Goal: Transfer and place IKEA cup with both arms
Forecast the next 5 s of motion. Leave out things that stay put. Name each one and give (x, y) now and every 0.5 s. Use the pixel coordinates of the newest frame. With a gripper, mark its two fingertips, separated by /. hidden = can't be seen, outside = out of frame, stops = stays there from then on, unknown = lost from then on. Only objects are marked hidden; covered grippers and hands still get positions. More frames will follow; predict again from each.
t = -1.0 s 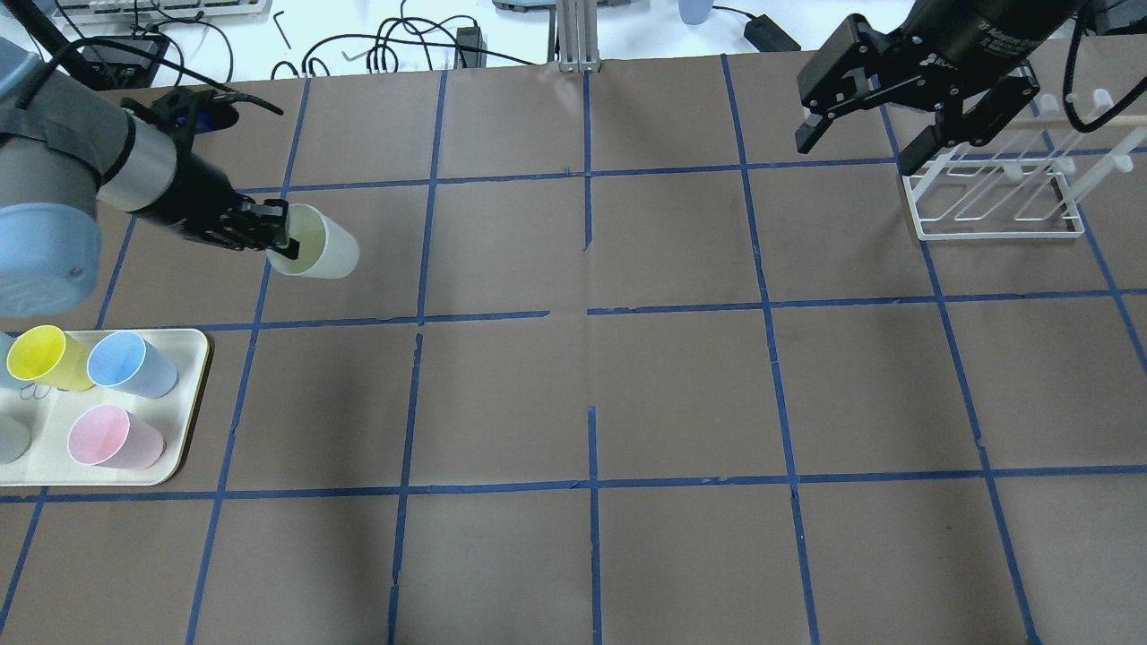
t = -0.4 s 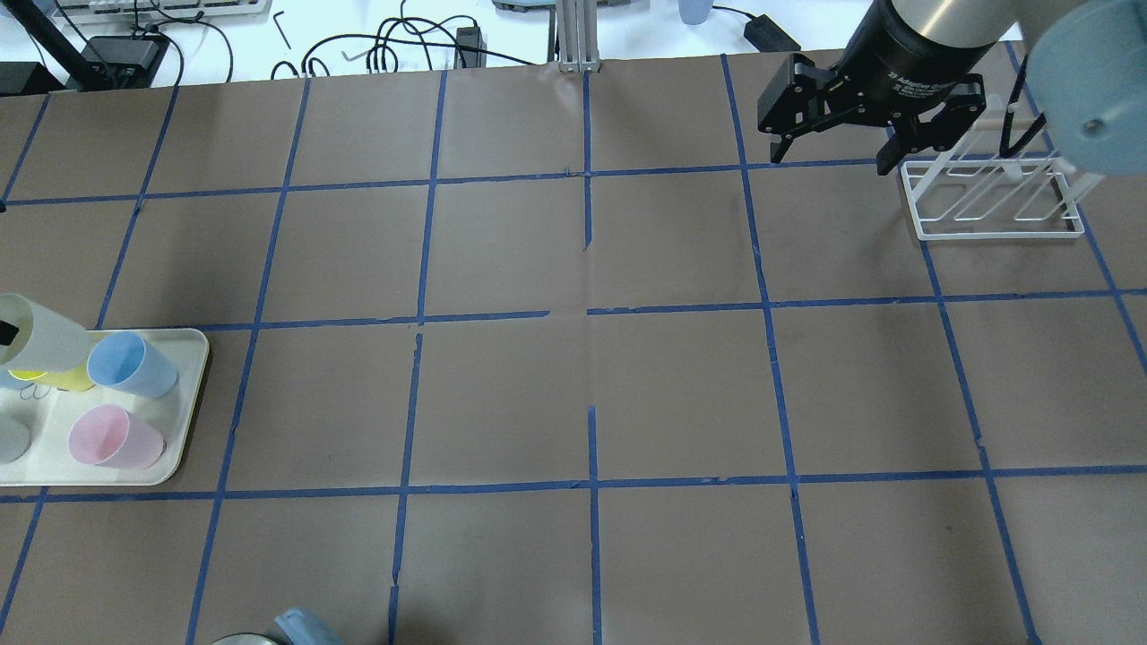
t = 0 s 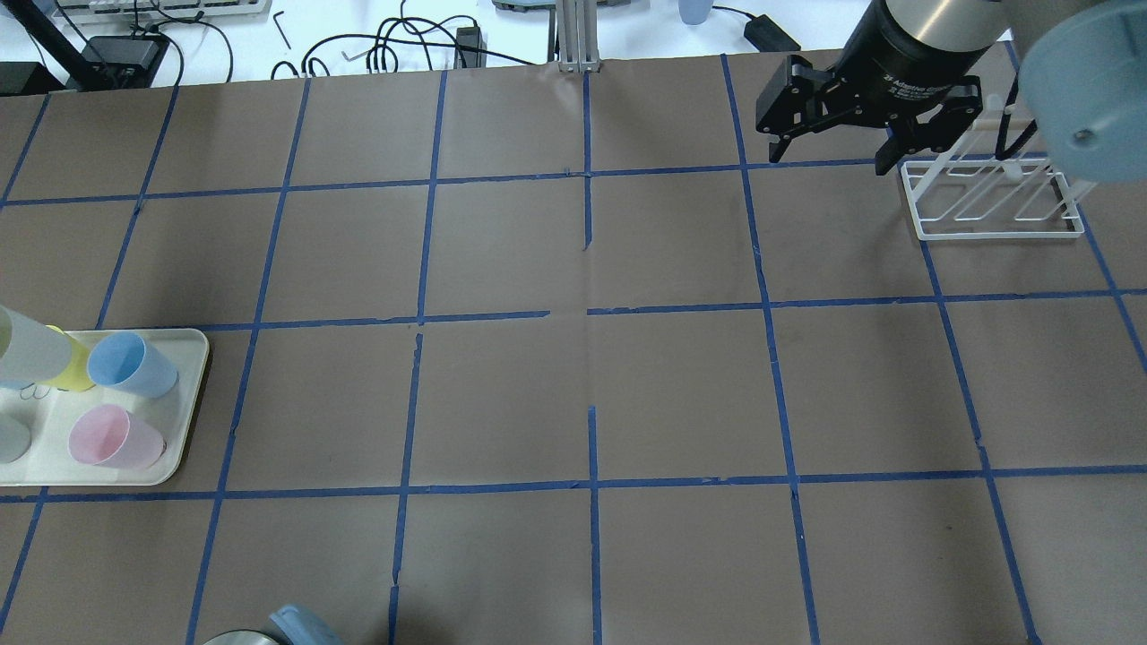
pale greenish-white cup: (23, 348) (14, 364) (8, 381) (14, 397) (24, 411) (36, 415) (46, 424) (53, 451) (54, 443) (53, 429) (51, 420)
robot's left gripper: outside outside outside outside outside outside outside outside outside outside (33, 272)/(113, 281)
robot's right gripper: (778, 154)/(874, 166) (781, 156)/(878, 167) (794, 158)/(892, 164) (797, 168)/(894, 165) stops

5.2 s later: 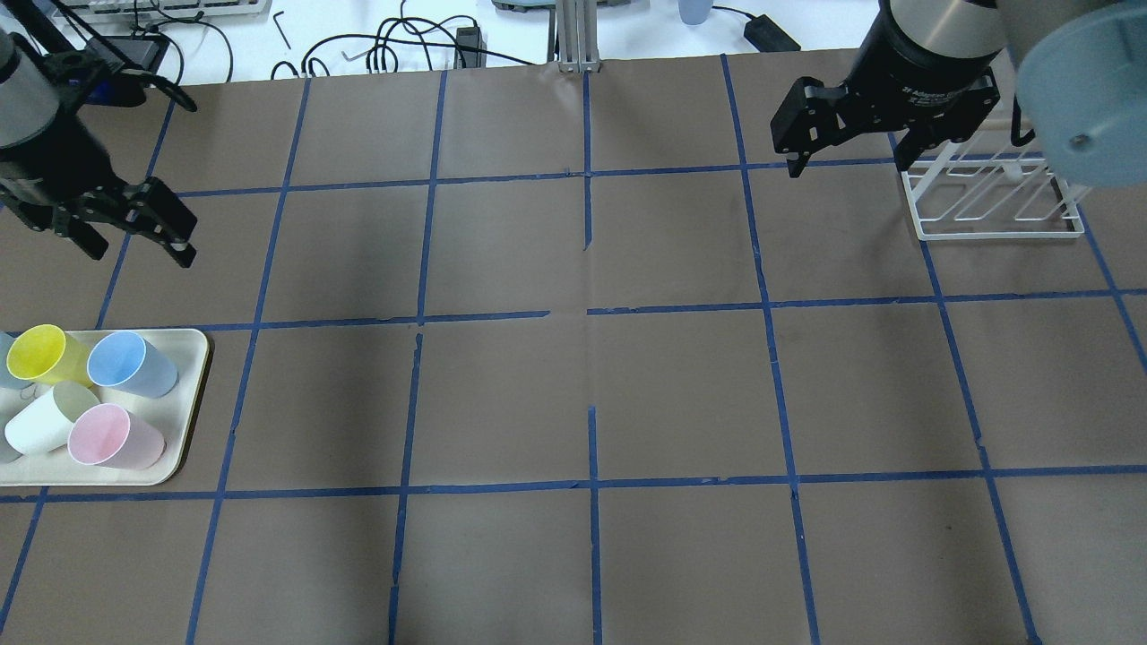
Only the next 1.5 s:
robot's left gripper: (88, 258)/(174, 265) (226, 245)/(318, 246) (234, 229)/(330, 225) (228, 225)/(324, 220)

